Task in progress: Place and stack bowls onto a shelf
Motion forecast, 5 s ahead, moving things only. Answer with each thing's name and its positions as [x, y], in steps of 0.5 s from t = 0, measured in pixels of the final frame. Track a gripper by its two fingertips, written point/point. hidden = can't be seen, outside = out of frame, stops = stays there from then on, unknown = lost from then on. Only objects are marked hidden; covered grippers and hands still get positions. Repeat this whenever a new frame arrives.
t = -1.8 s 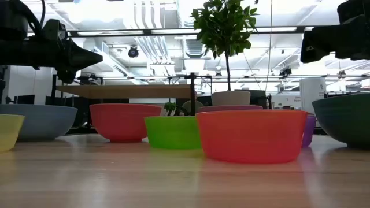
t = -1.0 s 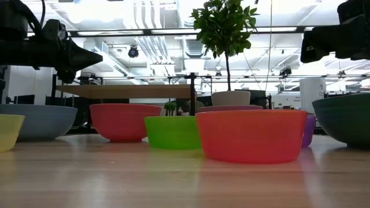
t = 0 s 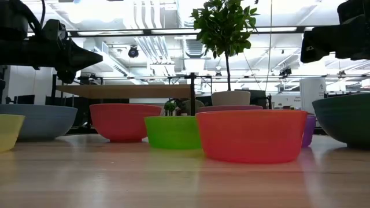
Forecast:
gray-blue bowl: [36, 122] [36, 122] [36, 122] [36, 122] [36, 122] [36, 122] [36, 122] [37, 122] [37, 122] [41, 107] [45, 92]
robot's left gripper: [103, 59]/[103, 59] [103, 59]/[103, 59] [103, 58]/[103, 58] [100, 36]/[100, 36] outside [68, 69]/[68, 69] [47, 84]/[47, 84] [45, 91]/[51, 90] [49, 107]/[54, 109] [50, 117]/[51, 118] [40, 99]/[40, 99]
robot's right gripper: [310, 44]/[305, 46] [310, 44]/[305, 46] [310, 42]/[304, 44] [309, 4]/[303, 9] [289, 2]/[285, 7] [269, 15]/[267, 20] [266, 21]/[264, 25] stops

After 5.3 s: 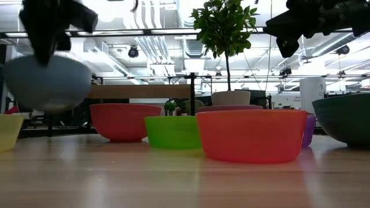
gray-blue bowl: [47, 83] [115, 31] [107, 61] [99, 72] stops
robot's left gripper: [46, 67]/[46, 67] [108, 22]/[108, 22] [100, 58]/[100, 58] [99, 68]/[99, 68] [99, 69]/[99, 69] [99, 69]/[99, 69] [98, 60]/[98, 61] [131, 11]/[131, 1] [134, 5]/outside [120, 11]/outside [119, 13]/[115, 2]
robot's right gripper: [267, 22]/[264, 26] [267, 22]/[264, 26] [267, 22]/[264, 26] [267, 22]/[264, 26] [267, 22]/[264, 26] [267, 22]/[265, 26] [267, 22]/[265, 26] [266, 21]/[264, 25] [246, 24]/[244, 29] [232, 11]/[230, 16] [213, 44]/[212, 48]

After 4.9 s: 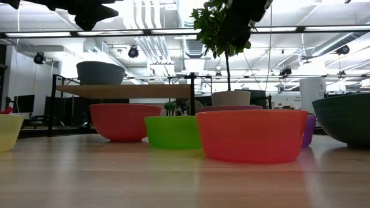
lime green bowl: [179, 132] [179, 132] [179, 132] [179, 132] [179, 132] [179, 132] [175, 128] [165, 53] [156, 47] [155, 66] [157, 71]
robot's left gripper: [119, 12]/[115, 2] [121, 14]/[117, 4] [125, 21]/[122, 10] [125, 8]/outside [123, 4]/outside [123, 4]/outside [123, 4]/outside [124, 1]/outside outside outside outside
robot's right gripper: [218, 37]/[217, 41] [191, 54]/[190, 59] [181, 63]/[182, 66] [173, 70]/[174, 73] [175, 111]/[176, 112] [172, 141]/[173, 139] [171, 126]/[171, 126] [164, 26]/[164, 27] [152, 33]/[152, 33] [148, 61]/[148, 61] [151, 66]/[151, 66]

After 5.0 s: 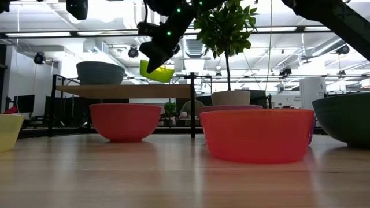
lime green bowl: [157, 71] [156, 78] stops
red rounded bowl: [125, 122] [125, 122] [125, 122] [125, 122] [125, 122] [125, 122] [125, 122] [126, 120] [128, 92] [123, 49] [109, 40]
robot's left gripper: outside outside outside outside [144, 35]/[143, 20] [129, 86]/[127, 83] [124, 109]/[121, 111] [122, 114]/[121, 115] [123, 80]/[123, 80] [121, 30]/[121, 30] [104, 31]/[104, 31]
robot's right gripper: [151, 66]/[151, 66] [151, 68]/[153, 67] [157, 48]/[158, 47] [186, 13]/[186, 14] [245, 5]/[243, 8] [267, 11]/[264, 14] [276, 25]/[273, 28] [275, 28]/[273, 30] stops

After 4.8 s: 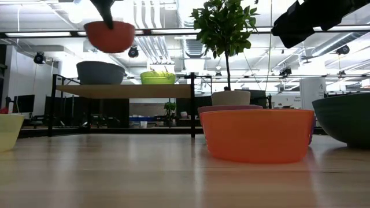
red rounded bowl: [110, 36] [106, 47] [103, 55] [102, 57] [102, 58] [101, 60] [101, 60] [102, 64] [102, 68] stops
robot's left gripper: [111, 29]/[111, 29] [104, 39]/[104, 39] [107, 51]/[107, 51] [107, 52]/[107, 52] [107, 52]/[107, 52] [106, 52]/[107, 52] [111, 36]/[112, 36] [105, 59]/[105, 59] [126, 52]/[126, 52] [129, 65]/[129, 65] [135, 41]/[135, 41]
robot's right gripper: [276, 29]/[273, 31] [276, 29]/[273, 31] [276, 29]/[273, 31] [276, 29]/[273, 31] [276, 29]/[273, 31] [276, 29]/[273, 31] [276, 29]/[273, 31] [275, 28]/[273, 30] [273, 29]/[271, 31] [273, 29]/[271, 31] [266, 33]/[265, 35]

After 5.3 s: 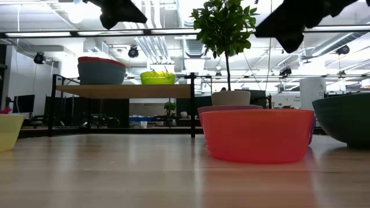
purple bowl: [282, 131] [282, 131] [282, 131] [283, 131] [278, 122] [255, 89] [200, 29] [165, 35] [161, 41] [161, 60] [161, 62]
dusty pink bowl: [230, 122] [230, 122] [230, 122] [230, 122] [227, 122] [221, 122] stops
robot's left gripper: [146, 21]/[146, 21] [142, 14]/[142, 14] [138, 19]/[138, 19] [131, 20]/[131, 20] [131, 19]/[131, 19] [131, 20]/[131, 20] [131, 17]/[131, 17] [125, 5]/[125, 5] [125, 2]/[125, 2] stops
robot's right gripper: [256, 29]/[255, 32] [245, 36]/[246, 38] [254, 72]/[260, 76] [243, 117]/[253, 116] [245, 128]/[246, 127] [242, 77]/[242, 77] outside [170, 24]/[170, 24] [164, 32]/[164, 32] [163, 52]/[163, 52] [163, 54]/[163, 54]

